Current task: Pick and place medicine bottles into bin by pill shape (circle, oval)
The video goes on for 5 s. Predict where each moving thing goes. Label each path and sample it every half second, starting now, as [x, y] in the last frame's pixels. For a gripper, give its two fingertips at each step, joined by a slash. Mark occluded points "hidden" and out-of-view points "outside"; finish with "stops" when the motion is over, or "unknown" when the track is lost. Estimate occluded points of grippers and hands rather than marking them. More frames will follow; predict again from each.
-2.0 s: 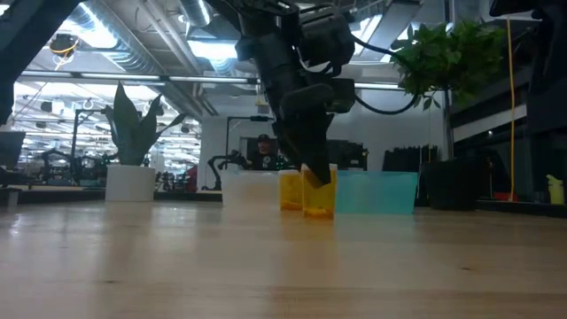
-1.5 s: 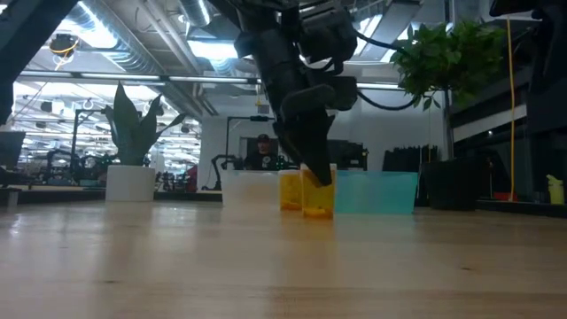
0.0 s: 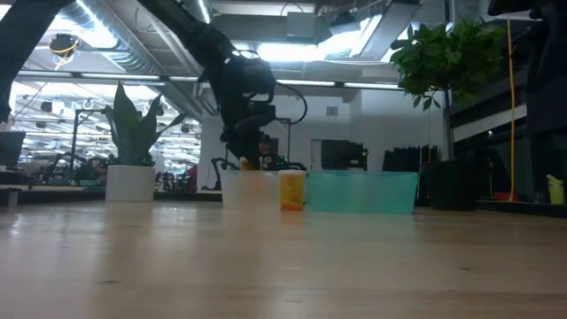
amber pill bottle with white cap: [251, 175] [251, 182] [252, 188] stops
amber pill bottle with white cap: [291, 191] [291, 191] [291, 191] [291, 191] [291, 191] [291, 191] [293, 191] [294, 191] [295, 191] [293, 184] [290, 171]
robot's left gripper: [252, 170]/[257, 170] [251, 173]/[258, 172] [271, 145]/[279, 143] [291, 125]/[296, 118] [275, 154]/[277, 149] [271, 180]/[276, 182] [285, 188]/[289, 189] [296, 185]/[301, 186] [293, 183]/[298, 185] [295, 182]/[300, 184] [289, 166]/[292, 165]

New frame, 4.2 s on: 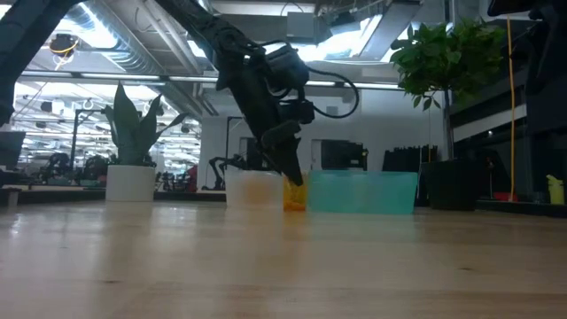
amber pill bottle with white cap: [295, 191] [292, 179] [286, 164] [276, 145] [275, 157] [268, 175] [269, 180] [270, 188] stops
robot's left gripper: [294, 183]/[299, 184] [294, 183]/[298, 184] [285, 133]/[288, 130] [274, 141]/[279, 140] [274, 152]/[279, 151] [268, 168]/[273, 168] [270, 172]/[276, 171] [271, 175]/[277, 176] [272, 148]/[279, 146] [290, 100]/[301, 92] [234, 93]/[237, 86]
robot's right gripper: [548, 77]/[535, 90] [548, 77]/[535, 90] [548, 77]/[535, 90] [542, 77]/[530, 90] [542, 77]/[530, 90] [542, 77]/[530, 90] [542, 77]/[530, 90] [544, 77]/[531, 90] [544, 77]/[531, 90] [540, 72]/[528, 86] [538, 71]/[526, 85]

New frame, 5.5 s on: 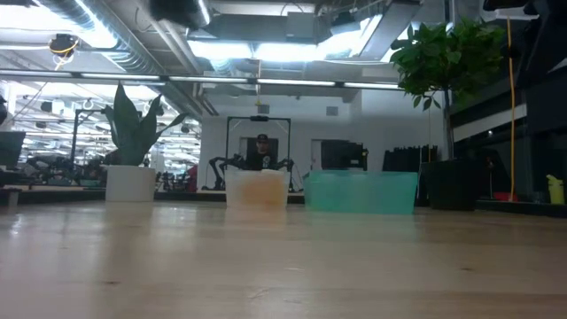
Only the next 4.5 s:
robot's left gripper: [199, 31]/[199, 15] [167, 54]/[161, 36] [166, 79]/[159, 63] stops
robot's right gripper: [536, 69]/[524, 84] [510, 71]/[503, 83] [479, 47]/[472, 61] [486, 27]/[473, 46] outside/[435, 16] [380, 88]/[373, 95] [417, 99]/[409, 102] [443, 101]/[433, 104] [435, 100]/[429, 104] [435, 100]/[429, 103]

